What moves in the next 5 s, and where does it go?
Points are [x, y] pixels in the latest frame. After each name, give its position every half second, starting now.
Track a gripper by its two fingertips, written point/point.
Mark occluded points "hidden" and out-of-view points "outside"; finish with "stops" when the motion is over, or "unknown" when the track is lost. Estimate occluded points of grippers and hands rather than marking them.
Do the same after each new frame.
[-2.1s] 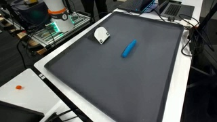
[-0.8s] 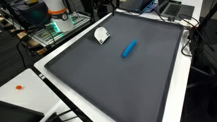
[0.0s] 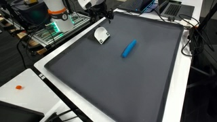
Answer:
white dough cutter: [102, 35] [102, 35] [102, 35] [102, 35] [103, 35] [103, 35] [103, 35] [106, 32] [118, 28] [129, 25] [136, 23]
gripper: [97, 21]/[109, 22] [97, 25]/[109, 24] [97, 28]/[109, 28] [98, 30]/[109, 30] [101, 33]/[108, 33] [105, 34]/[106, 34] [104, 35]/[105, 35] [105, 30]/[106, 30] [117, 20]/[118, 20] [129, 20]/[130, 20] [136, 24]/[136, 24]

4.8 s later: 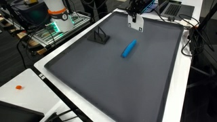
white dough cutter: [136, 22] [137, 24] [138, 25] [137, 28] [136, 32] [137, 36] [137, 38] [137, 40] [135, 39] [134, 37] [135, 34]
gripper: [134, 22]/[135, 22] [137, 26]/[137, 26] [137, 26]/[138, 25] [136, 28]/[136, 28] [135, 32]/[135, 32] [135, 36]/[136, 36] [136, 38]/[136, 38] [136, 40]/[136, 39] [134, 39]/[135, 38] [133, 37]/[133, 37] [133, 35]/[133, 35]

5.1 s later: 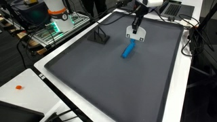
white dough cutter: [136, 34] [135, 35] [134, 37] [133, 39] [133, 41] [132, 42] [132, 42] [132, 42] [133, 40] [135, 38] [135, 39]
gripper: [134, 34]/[134, 33] [134, 35]/[134, 34] [132, 38]/[132, 37] [132, 40]/[132, 39] [131, 41]/[132, 41] [131, 42]/[131, 42] [131, 42]/[131, 41] [131, 41]/[131, 41] [132, 40]/[132, 39] [134, 38]/[134, 37] [134, 38]/[134, 38]

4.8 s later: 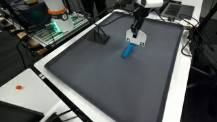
white dough cutter: [136, 38] [134, 40] [133, 42] [132, 44] [131, 44] [131, 45] [129, 44] [129, 43] [131, 40] [131, 41] [131, 44]
gripper: [134, 38]/[135, 37] [133, 40]/[133, 39] [131, 42]/[131, 42] [130, 43]/[131, 43] [130, 44]/[130, 44] [129, 44]/[130, 44] [128, 43]/[128, 43] [127, 43]/[128, 43] [130, 40]/[130, 39] [130, 40]/[130, 40] [129, 43]/[129, 43]

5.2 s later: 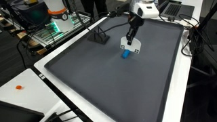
white dough cutter: [131, 45] [130, 46] [129, 47] [128, 47] [126, 43] [125, 39] [123, 34] [121, 29] [118, 24] [117, 24] [114, 26]
gripper: [129, 45]/[129, 44] [128, 46]/[129, 46] [128, 47]/[128, 47] [126, 47]/[127, 47] [124, 45]/[124, 45] [123, 39]/[124, 38] [122, 27]/[123, 27] [117, 22]/[118, 22] [117, 22]/[118, 22] [118, 21]/[119, 21] [113, 25]/[114, 25]

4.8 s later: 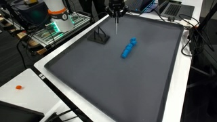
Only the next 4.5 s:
white dough cutter: [117, 25] [109, 29] [104, 31] [104, 33] [104, 34] [104, 35] [104, 34] stops
gripper: [116, 23]/[117, 23] [108, 28]/[109, 28] [105, 30]/[105, 30] [105, 32]/[105, 32] [105, 32]/[106, 32] [106, 33]/[106, 33] [102, 32]/[109, 33] [98, 20]/[112, 20] [103, 11]/[118, 7] [109, 7]/[121, 1]

